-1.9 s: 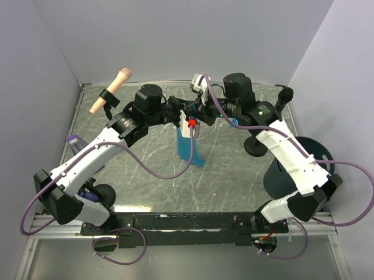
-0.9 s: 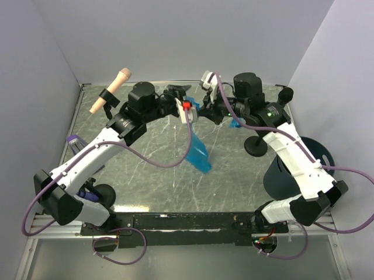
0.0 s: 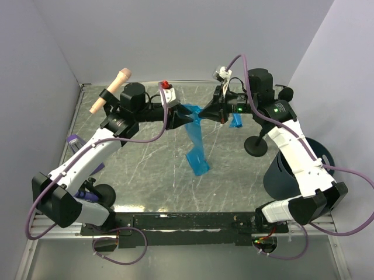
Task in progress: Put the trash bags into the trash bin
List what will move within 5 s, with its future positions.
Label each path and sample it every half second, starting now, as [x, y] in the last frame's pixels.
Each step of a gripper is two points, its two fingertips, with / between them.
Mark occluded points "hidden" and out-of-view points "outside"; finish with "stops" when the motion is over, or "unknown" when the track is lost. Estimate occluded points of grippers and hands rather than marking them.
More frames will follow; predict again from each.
robot's left gripper: [192, 113]/[193, 119] [196, 109]/[197, 117] [200, 112]/[200, 117] [192, 117]/[192, 117] [192, 114]/[192, 122] [196, 119]/[196, 122] [196, 120]/[196, 120] [191, 124]/[191, 124] [193, 117]/[193, 117] stops
robot's right gripper: [198, 114]/[198, 114] [197, 117]/[197, 117] [197, 118]/[197, 118] [196, 120]/[196, 120] [195, 119]/[195, 119] [195, 119]/[195, 119] [196, 120]/[196, 119] [209, 108]/[211, 105] [197, 117]/[197, 113] [193, 116]/[193, 115] [196, 116]/[196, 116]

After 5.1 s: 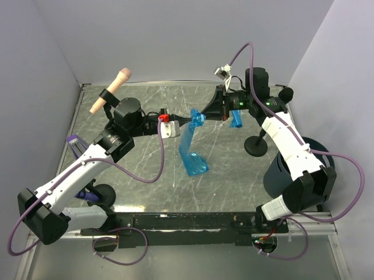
robot's left gripper: [192, 119]/[192, 119] [194, 115]/[195, 126] [199, 118]/[200, 124] [195, 113]/[196, 123] [197, 118]/[197, 121] [198, 116]/[198, 119] [197, 118]/[197, 118] [191, 116]/[191, 116] stops
robot's right gripper: [197, 116]/[197, 116] [199, 114]/[199, 114] [198, 114]/[198, 114] [198, 115]/[198, 115] [197, 117]/[197, 117] [197, 118]/[197, 118] [201, 116]/[201, 116] [203, 116]/[204, 115] [194, 118]/[196, 114] stops

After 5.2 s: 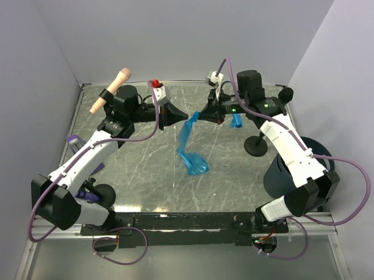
robot's left gripper: [188, 116]/[188, 116] [187, 115]/[188, 120] [193, 117]/[193, 117] [195, 111]/[196, 116] [196, 111]/[197, 114] [198, 115]/[198, 115] [189, 115]/[189, 118] [196, 115]/[195, 119] [197, 112]/[197, 112] [199, 110]/[201, 114] [196, 113]/[196, 113]

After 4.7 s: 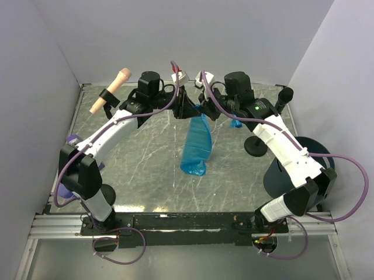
unrolled blue trash bag: [196, 145] [195, 144] [194, 143] [189, 144] stops
robot's left gripper: [200, 111]/[201, 114] [192, 113]/[192, 113] [191, 115]/[191, 115] [189, 117]/[189, 117] [185, 113]/[185, 113] stops
robot's right gripper: [197, 110]/[197, 110] [195, 111]/[195, 111] [195, 112]/[195, 112] [198, 118]/[198, 118] [199, 123]/[201, 117] [188, 113]/[188, 113] [195, 112]/[195, 111] [198, 117]/[198, 116] [188, 115]/[189, 111] [186, 113]/[188, 111] [191, 109]/[191, 109]

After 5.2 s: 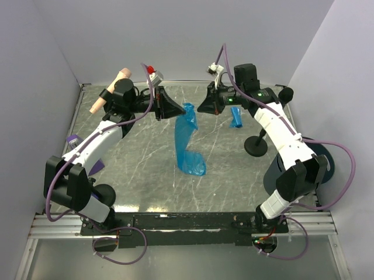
robot's right gripper: [197, 110]/[197, 110] [189, 115]/[190, 112] [186, 113]/[187, 110] [187, 110]/[187, 110] [194, 113]/[194, 113] [188, 116]/[190, 112] [185, 116]/[185, 115] [188, 117]/[188, 117] [193, 118]/[193, 118] [195, 119]/[197, 116] [195, 119]/[198, 115]

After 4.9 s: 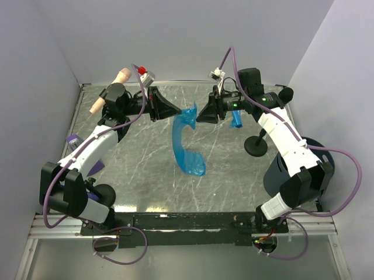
unrolled blue trash bag: [186, 143] [186, 144] [187, 144] [188, 145] [186, 152] [183, 158] [183, 160] [182, 159] stops
robot's left gripper: [181, 111]/[181, 111] [181, 111]/[181, 111] [183, 115]/[183, 115] [183, 117]/[183, 119] [183, 113]/[185, 118] [189, 148]/[189, 154] [189, 159]/[188, 164] [190, 154]/[190, 159] [186, 156]/[186, 160] [184, 159]/[184, 163] [185, 159]/[185, 159]
robot's right gripper: [196, 120]/[199, 115] [190, 113]/[193, 109] [186, 109]/[187, 108] [186, 108]/[186, 108] [190, 111]/[190, 111] [211, 128]/[219, 124] [217, 132]/[226, 128] [218, 131]/[227, 127] stops

